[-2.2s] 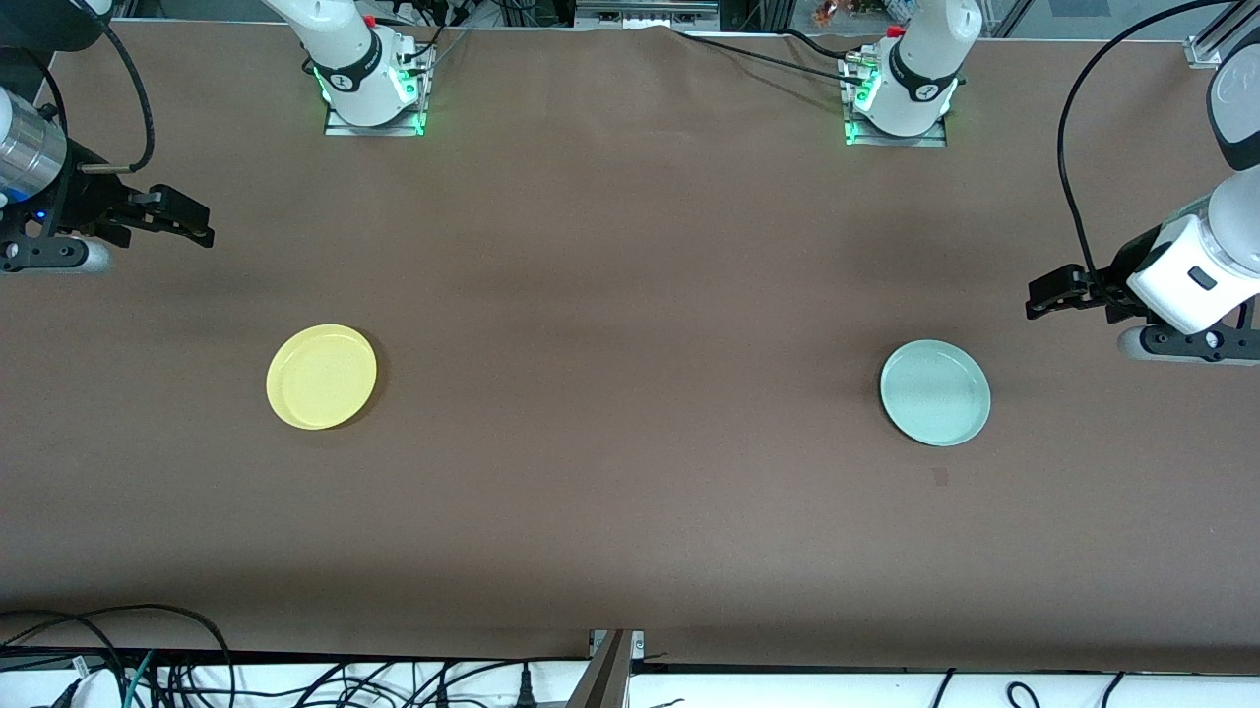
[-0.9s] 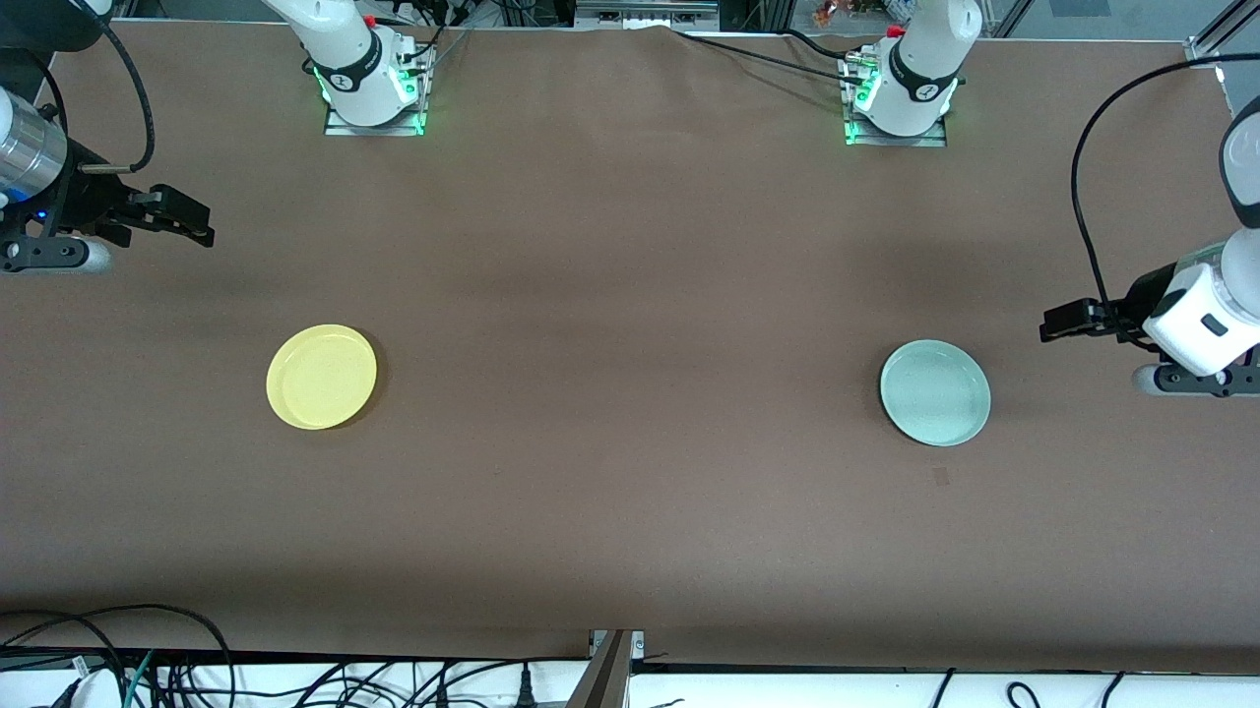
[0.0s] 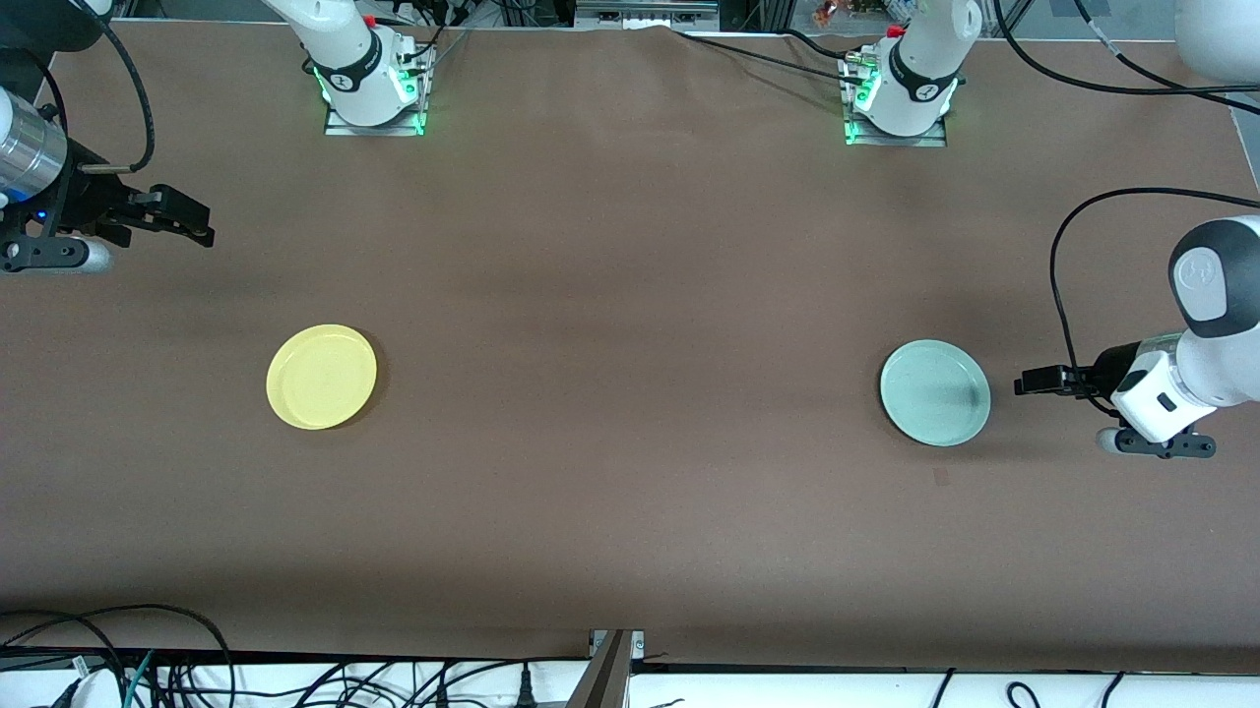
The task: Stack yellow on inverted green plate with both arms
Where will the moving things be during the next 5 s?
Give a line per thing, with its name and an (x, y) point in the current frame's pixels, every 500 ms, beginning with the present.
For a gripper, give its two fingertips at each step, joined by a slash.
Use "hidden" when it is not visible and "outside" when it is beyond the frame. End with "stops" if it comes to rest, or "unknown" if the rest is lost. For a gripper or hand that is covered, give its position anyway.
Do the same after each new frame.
pale green plate: (935, 391) (935, 391) (935, 391) (935, 391) (933, 391) (929, 391) (925, 400) (918, 422) (874, 443) (824, 461) (776, 462)
robot's left gripper: (1017, 388)/(1073, 392) (1003, 389)/(1051, 394) (985, 387)/(1031, 389) (968, 390)/(1013, 394) (960, 391)/(1000, 397) (972, 394)/(979, 396) (976, 397)/(977, 397) (973, 434)/(974, 435) (942, 469)/(944, 470) (879, 482)/(881, 483) (809, 474)/(809, 475)

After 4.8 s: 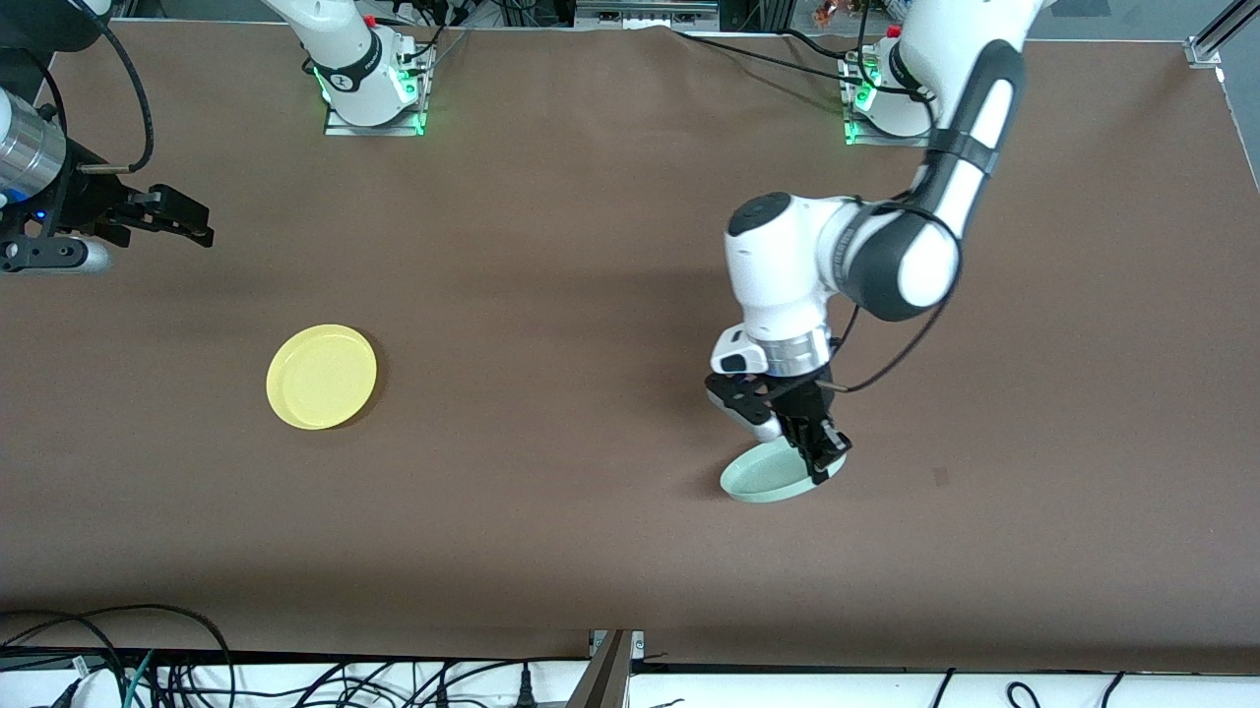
pale green plate: (784, 468) (760, 447) (730, 429) (707, 410) (690, 395) (678, 385) (671, 383) stops
robot's left gripper: (821, 479)/(822, 480) (779, 448)/(780, 449) (743, 424)/(743, 425) (710, 401)/(711, 401) (687, 376)/(687, 376) (663, 354)/(664, 354) (625, 329)/(646, 333) (619, 334)/(669, 341) (739, 381)/(809, 374) (924, 380)/(994, 363) (1047, 327)/(1121, 320)
robot's right gripper: (131, 239)/(206, 239) (131, 239)/(206, 240) (130, 239)/(205, 240) (130, 239)/(205, 240) (130, 239)/(205, 240) (130, 239)/(205, 240) (130, 239)/(205, 240) (130, 239)/(205, 240) (136, 258)/(211, 260) (194, 332)/(256, 332) (226, 368)/(273, 369)

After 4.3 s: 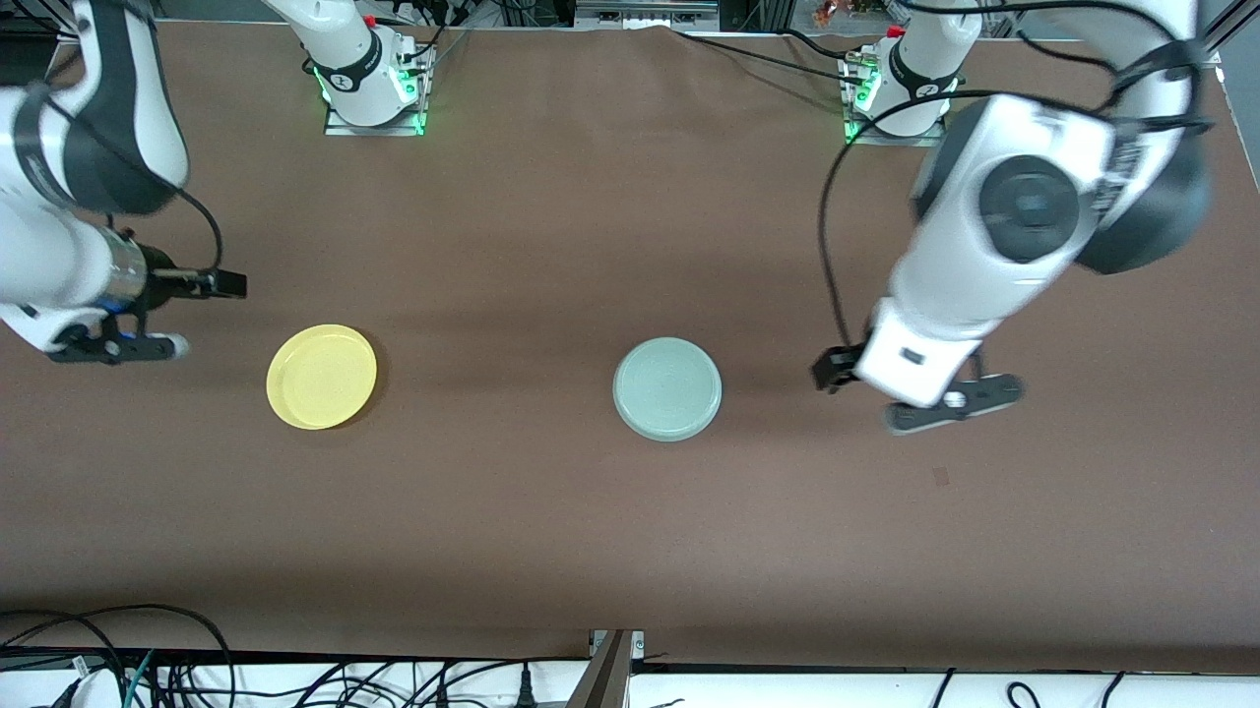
yellow plate: (321, 376) (322, 376) (324, 376) (354, 376) (428, 376) (560, 368) (660, 375) stops
robot's left gripper: (831, 383)/(901, 365) (1015, 352)/(1087, 342) (1067, 319)/(1140, 312) (1053, 309)/(1126, 304) stops
robot's right gripper: (172, 292)/(240, 292) (213, 365)/(267, 365) (256, 367)/(281, 369) (279, 368)/(280, 368) (340, 373)/(341, 373) (503, 361)/(504, 361) (608, 365)/(608, 365) (613, 365)/(614, 365) (612, 364)/(615, 364) (560, 367)/(600, 374) (405, 340)/(466, 348)

